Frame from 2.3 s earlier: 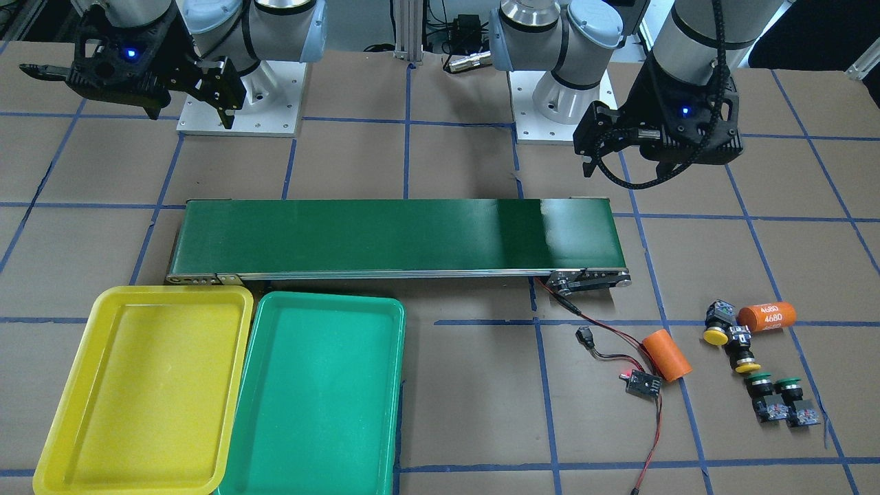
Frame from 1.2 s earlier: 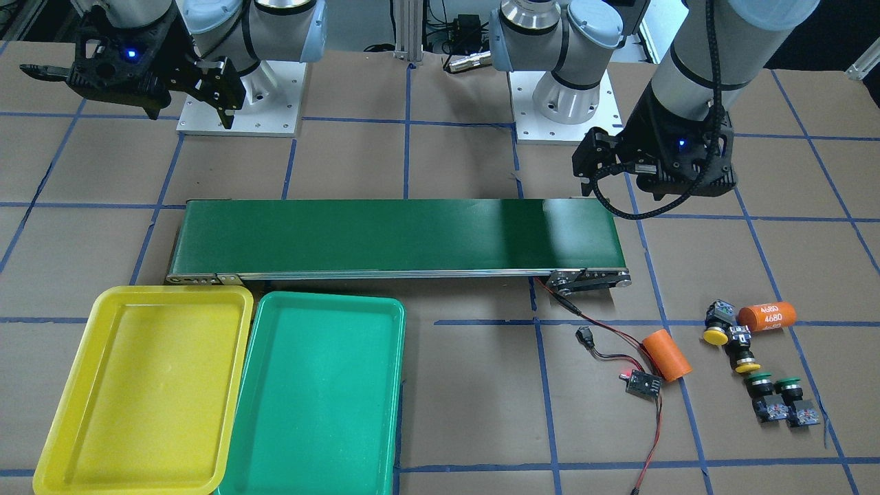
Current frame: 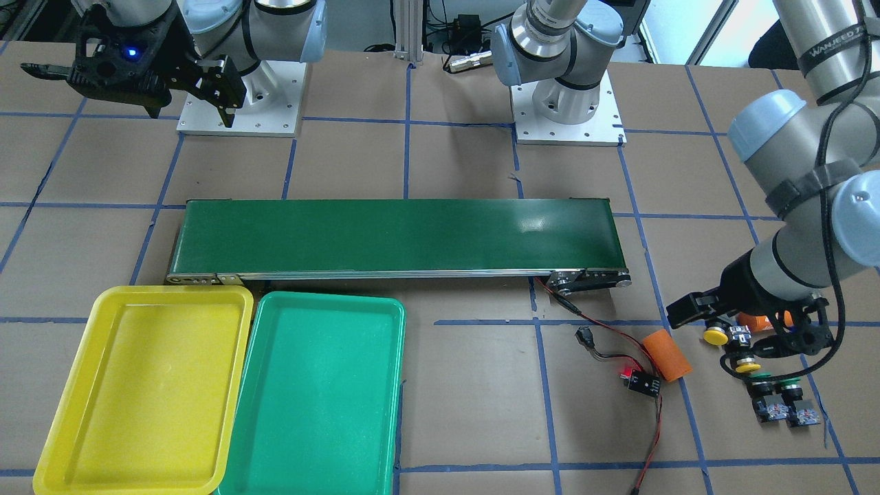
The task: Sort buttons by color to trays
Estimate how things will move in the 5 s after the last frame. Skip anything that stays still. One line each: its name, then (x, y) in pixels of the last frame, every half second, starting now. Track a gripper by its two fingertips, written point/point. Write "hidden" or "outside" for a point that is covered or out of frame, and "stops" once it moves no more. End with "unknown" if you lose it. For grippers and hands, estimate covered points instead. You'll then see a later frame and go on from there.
plain orange cylinder: (667, 355) (667, 355) (667, 355) (667, 354) (656, 322) (634, 270) (612, 240) (591, 232) (570, 223) (558, 225) (552, 232)
robot's left gripper: (721, 311)/(670, 321) (706, 345)/(661, 359) (683, 354)/(645, 365) (675, 355)/(652, 362) (681, 328)/(657, 334) (656, 270)/(635, 281) (604, 217)/(592, 236) (573, 203)/(565, 225) (567, 209)/(561, 231) (584, 206)/(574, 237) (632, 201)/(608, 240)
robot's right gripper: (229, 125)/(161, 117) (229, 126)/(162, 117) (237, 130)/(171, 122) (238, 131)/(172, 123) stops

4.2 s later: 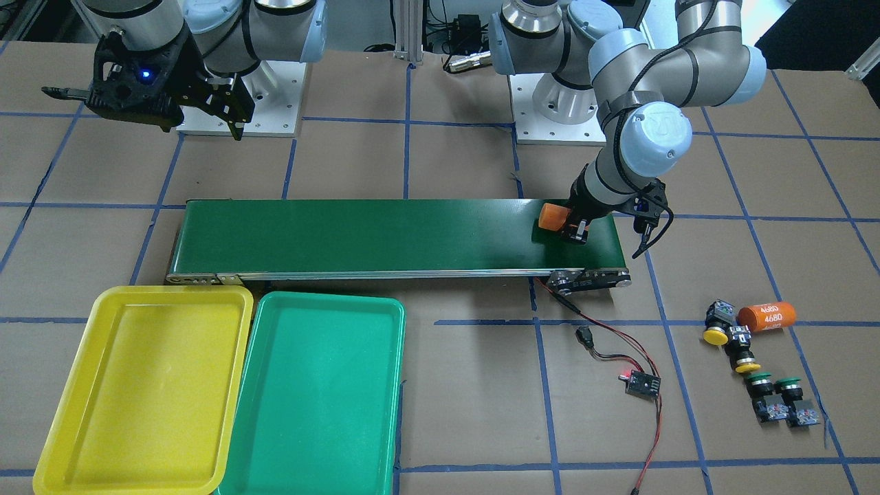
plain orange cylinder: (562, 220) (556, 227) (549, 234) (541, 234) (530, 232) (520, 231) (511, 231) (501, 231) (491, 231) (481, 231) (470, 231)
yellow push button: (718, 322) (718, 322) (718, 322) (718, 322) (718, 322) (717, 320) (715, 317) (710, 311) (665, 281) (621, 252) (587, 239)
robot's left gripper: (569, 211)/(563, 234) (597, 199)/(580, 239) (665, 209)/(637, 245) (735, 258)/(690, 271) (740, 299)/(690, 287) (735, 321)/(689, 300) (725, 332)/(692, 316) (720, 323)/(700, 313) (691, 292)/(672, 279) (629, 264)/(609, 253) (582, 242)/(562, 240)

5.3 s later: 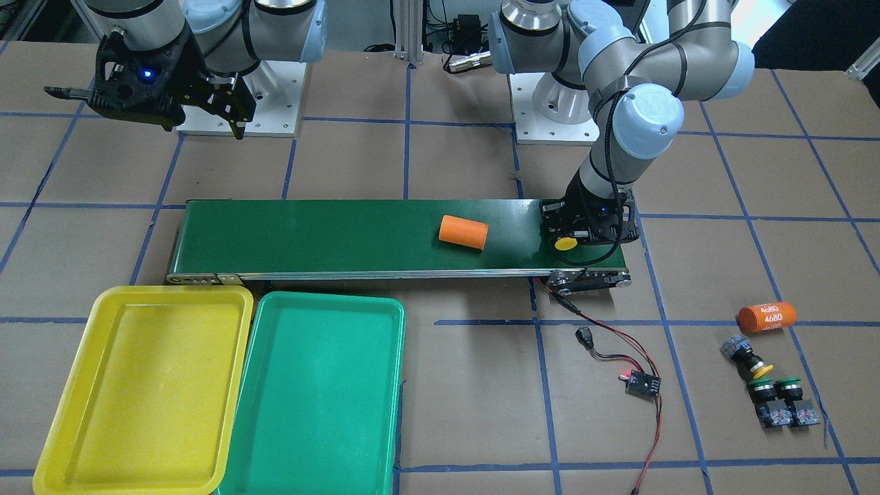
plain orange cylinder: (463, 231) (454, 231) (444, 231) (435, 231) (425, 231) (416, 231) (406, 231) (397, 231) (387, 231) (377, 231) (368, 231)
yellow push button: (565, 231) (552, 231) (540, 231) (528, 231) (519, 231) (510, 231) (501, 231) (492, 231) (483, 231) (474, 231) (464, 231)
green push button: (797, 403) (797, 403) (797, 403) (797, 403) (797, 403) (797, 403) (800, 403) (805, 402) (810, 402) (792, 362) (697, 301)
robot's left gripper: (572, 233)/(552, 234) (597, 233)/(553, 239) (711, 294)/(663, 306) (822, 384)/(770, 398) (847, 415)/(797, 424) (845, 409)/(797, 417) (835, 401)/(789, 409) (829, 400)/(783, 406) (819, 404)/(797, 406) (813, 374)/(789, 375) (701, 298)/(678, 299)

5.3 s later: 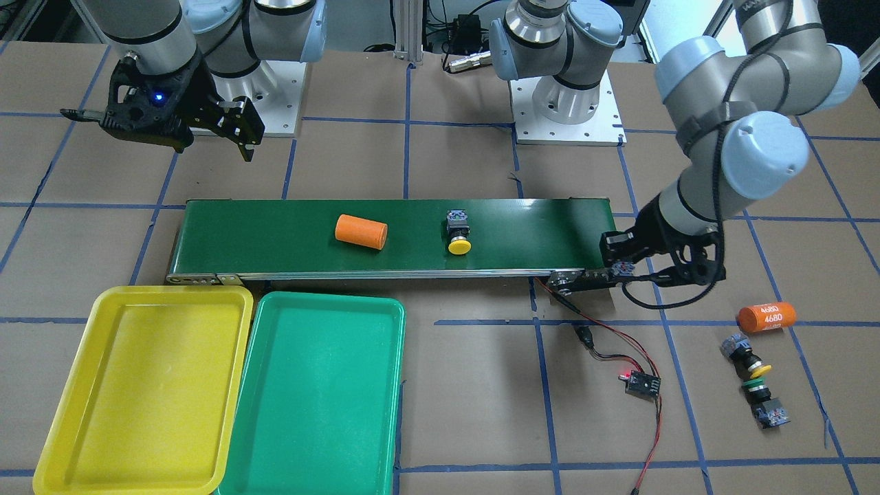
plain orange cylinder: (362, 231) (352, 231) (343, 231) (333, 232) (323, 232) (313, 232) (303, 232) (293, 232) (283, 232) (273, 232) (262, 232)
yellow push button: (458, 231) (450, 231) (441, 231) (432, 232) (422, 232) (412, 232) (402, 232) (392, 233) (382, 233) (372, 234) (363, 234)
yellow push button: (747, 357) (747, 357) (747, 357) (747, 357) (747, 357) (747, 357) (747, 357) (734, 349) (702, 326) (665, 300) (593, 234)
green push button: (620, 257) (581, 238) (568, 235) (559, 234) (550, 234) (541, 234) (531, 234) (522, 234) (512, 234) (503, 234) (493, 234)
robot's left gripper: (630, 260)/(607, 263) (586, 238)/(564, 241) (581, 231)/(558, 235) (639, 248)/(591, 255) (736, 326)/(685, 332) (766, 354)/(722, 363) (758, 358)/(716, 365) (747, 357)/(715, 362) (731, 350)/(715, 352) (663, 297)/(646, 297) (586, 222)/(570, 222)
robot's right gripper: (249, 159)/(187, 151) (281, 183)/(222, 176) (338, 217)/(282, 209) (350, 223)/(295, 215) (348, 221)/(293, 212) (349, 220)/(294, 211) (351, 221)/(296, 212) (355, 223)/(301, 215) (366, 226)/(314, 220) (383, 231)/(333, 226) (381, 227)/(334, 222)

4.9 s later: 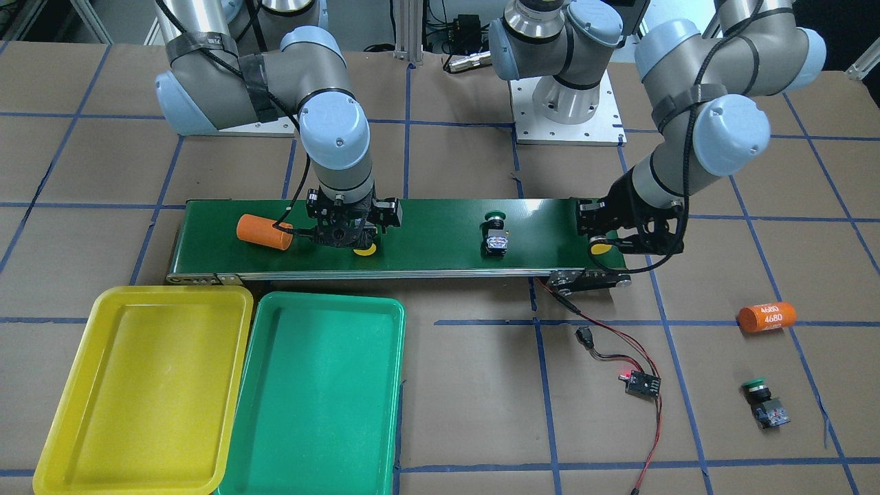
plain orange cylinder: (264, 232) (254, 232) (245, 231) hidden hidden hidden (199, 231) (192, 231) (180, 231) (154, 237) (139, 236)
yellow push button: (364, 234) (356, 234) (348, 235) (288, 258) (237, 288) (195, 324) (153, 360) (148, 374) (162, 377) stops
yellow push button: (598, 234) (575, 234) (552, 234) (538, 235) (527, 235) (518, 235) (509, 235) (499, 235) (489, 235) (479, 235) (469, 235)
green push button: (495, 234) (485, 234) (476, 234) (467, 234) (458, 234) (448, 234) (438, 234) (428, 234) (417, 234) (408, 234) (398, 234)
green push button: (765, 404) (765, 404) (765, 404) (765, 404) (765, 404) (765, 404) (765, 404) (740, 365) (702, 307) (623, 261) (583, 242)
robot's left gripper: (596, 233)/(580, 232) (562, 222)/(546, 222) (561, 233)/(539, 233) (614, 236)/(565, 236) (755, 314)/(701, 310) (815, 403)/(763, 400) (791, 415)/(745, 414) (767, 393)/(747, 394) (724, 324)/(703, 324) (627, 257)/(606, 258) (578, 233)/(558, 233)
robot's right gripper: (382, 228)/(334, 222) (379, 229)/(336, 224) (364, 230)/(343, 227) (321, 247)/(298, 242) (248, 294)/(224, 289) (195, 340)/(170, 335) (172, 364)/(147, 360) (169, 363)/(144, 359) (178, 362)/(145, 357) (188, 362)/(133, 354) (193, 298)/(132, 292)

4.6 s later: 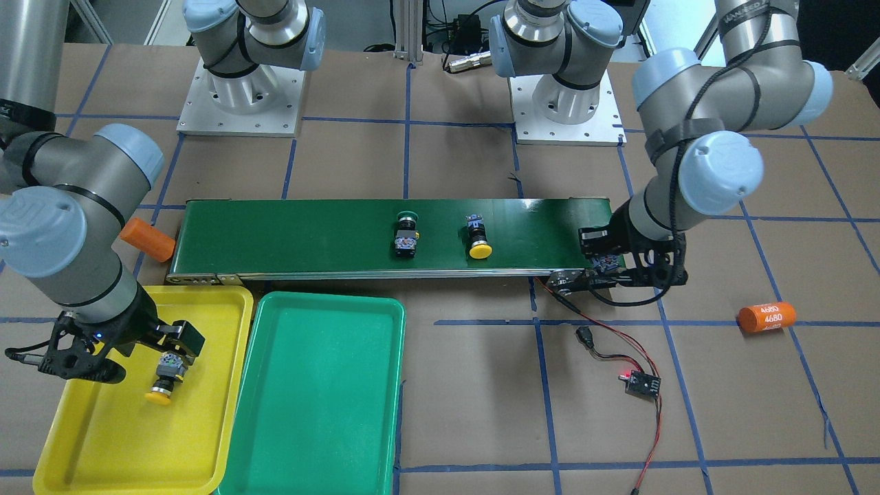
plain orange cylinder: (147, 239) (137, 234) (129, 231) stops
yellow push button: (477, 235) (467, 235) (456, 235) (446, 235) (435, 235) (425, 235) (416, 235) (406, 235) (396, 235) (385, 235) (375, 235)
green push button: (406, 234) (395, 234) (385, 234) (374, 234) (363, 234) (353, 234) (343, 234) (333, 234) (326, 235) (312, 255) (289, 311)
green push button: (601, 253) (579, 239) (559, 228) (545, 227) (534, 227) (524, 227) (515, 227) (505, 227) (496, 227) (486, 227) (477, 227)
orange cylinder with white lettering: (766, 316) (766, 316) (766, 316) (766, 316) (766, 316) (767, 315) (769, 314) (764, 310) (688, 270) (626, 241) (588, 230)
robot's left gripper: (609, 252)/(588, 253) (575, 228)/(555, 228) (595, 233)/(555, 228) (711, 268)/(659, 250) (789, 312)/(746, 276) (797, 338)/(763, 297) (784, 340)/(755, 304) (776, 319)/(759, 297) (707, 282)/(692, 258) (620, 244)/(609, 221) (586, 234)/(574, 212)
robot's right gripper: (191, 358)/(133, 350) (198, 270)/(135, 264) (249, 192)/(185, 192) (274, 197)/(215, 196) (309, 219)/(253, 218) (335, 238)/(283, 237) (345, 246)/(295, 245) (346, 248)/(297, 247) (339, 247)/(306, 246) (323, 251)/(301, 249) (298, 306)/(273, 305)

